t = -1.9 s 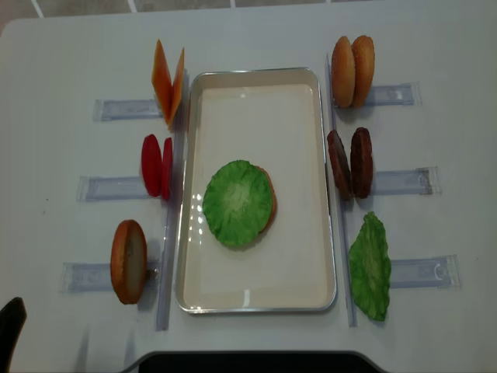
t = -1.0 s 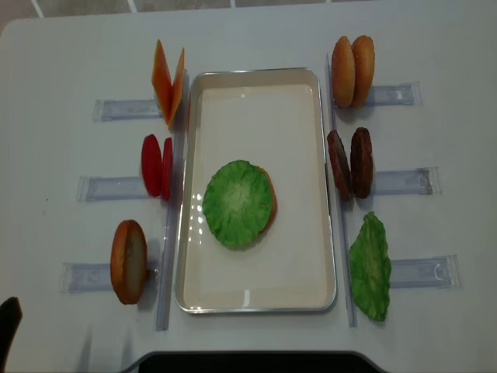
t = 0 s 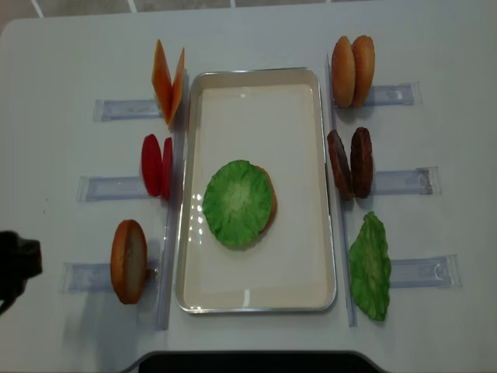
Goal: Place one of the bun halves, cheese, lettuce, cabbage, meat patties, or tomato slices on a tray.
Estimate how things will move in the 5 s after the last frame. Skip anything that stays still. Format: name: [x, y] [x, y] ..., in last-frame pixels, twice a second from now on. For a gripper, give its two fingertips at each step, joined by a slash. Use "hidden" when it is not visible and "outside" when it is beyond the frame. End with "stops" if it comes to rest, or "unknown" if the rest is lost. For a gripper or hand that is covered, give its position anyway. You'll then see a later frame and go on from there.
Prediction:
robot's left gripper: outside/[27, 255] [41, 193]/[74, 191] [98, 144]/[130, 140] [142, 142]/[173, 135] [170, 159]/[199, 154] [162, 162]/[191, 158] [164, 164]/[194, 160] [160, 164]/[190, 161] [153, 158]/[184, 155] [157, 165]/[186, 163] [154, 170]/[183, 169]

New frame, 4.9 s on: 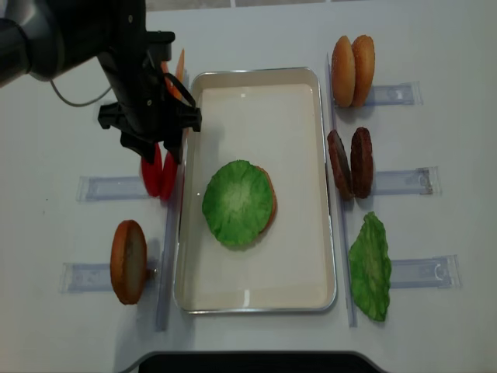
red tomato slice: [169, 172] [165, 169] [194, 160] [222, 151] [229, 162] [236, 174] [244, 185] [242, 189] [236, 196] [234, 199] [232, 200]
robot's left gripper: [153, 167]/[182, 166] [156, 177]/[168, 177] [169, 150]/[173, 150] [239, 156]/[243, 155] [257, 178]/[260, 177] [262, 191]/[266, 190] [260, 189]/[263, 188] [259, 193]/[262, 192] [232, 207]/[263, 201] [204, 161]/[246, 156] [143, 135]/[187, 133]

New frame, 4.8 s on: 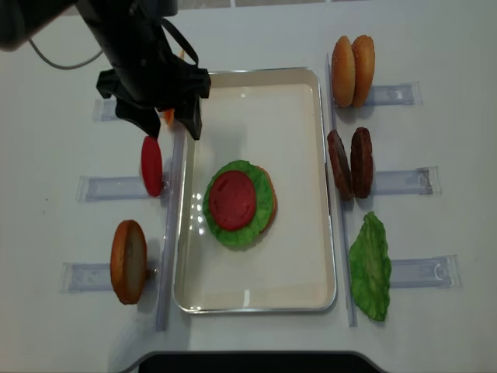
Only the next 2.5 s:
robot's left gripper: [162, 142]/[207, 141] [80, 114]/[123, 109] outside/[44, 118] outside/[38, 281] outside/[35, 294] outside/[15, 294]

